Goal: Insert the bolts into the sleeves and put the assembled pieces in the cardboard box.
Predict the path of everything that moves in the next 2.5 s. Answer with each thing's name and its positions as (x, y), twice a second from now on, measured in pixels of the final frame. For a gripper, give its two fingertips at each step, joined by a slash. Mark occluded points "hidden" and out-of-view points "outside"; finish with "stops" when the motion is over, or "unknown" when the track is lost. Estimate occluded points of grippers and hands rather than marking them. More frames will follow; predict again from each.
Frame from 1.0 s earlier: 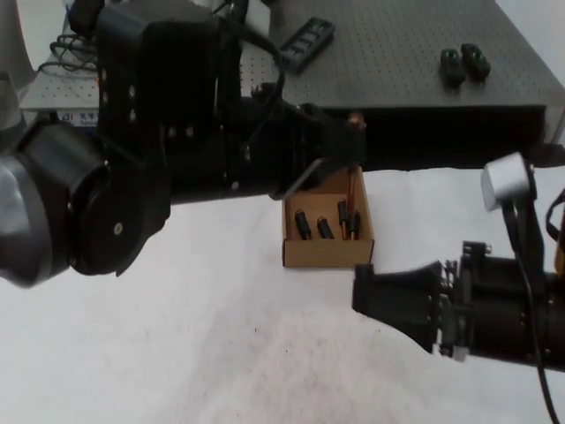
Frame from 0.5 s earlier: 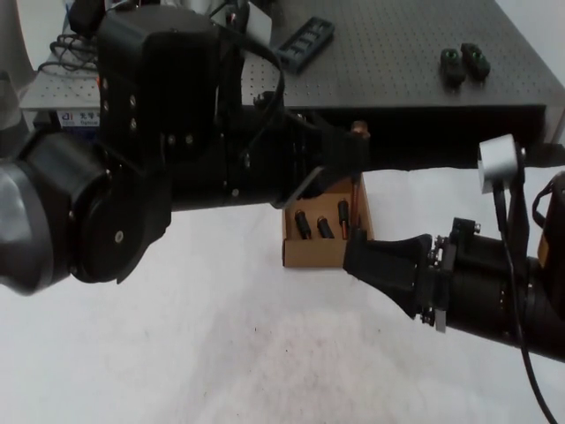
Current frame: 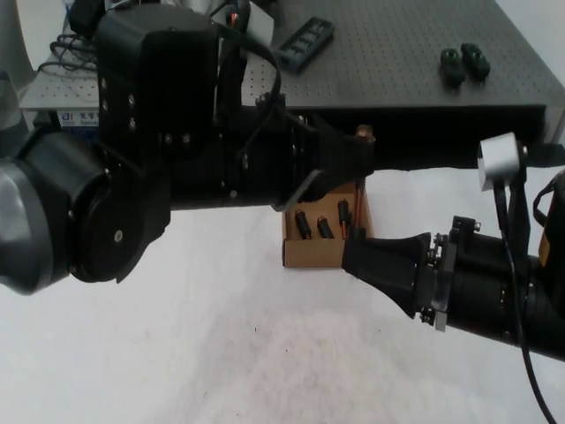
copper-colored bolt: (361, 178) (364, 213) (351, 213) (335, 205) (324, 207) (323, 217)
black sleeve: (356, 253) (365, 217) (352, 203) (333, 195) (322, 197) (321, 208)
left gripper: (372, 155)/(366, 163) (385, 163)/(370, 178) (305, 220)/(296, 252) (203, 289)/(203, 341) (132, 348)/(140, 406) (119, 375)/(131, 422)
right gripper: (345, 255)/(350, 249) (354, 215)/(356, 219) (343, 202)/(340, 204) (327, 197)/(317, 194) (319, 202)/(306, 194) (321, 214)/(309, 205)

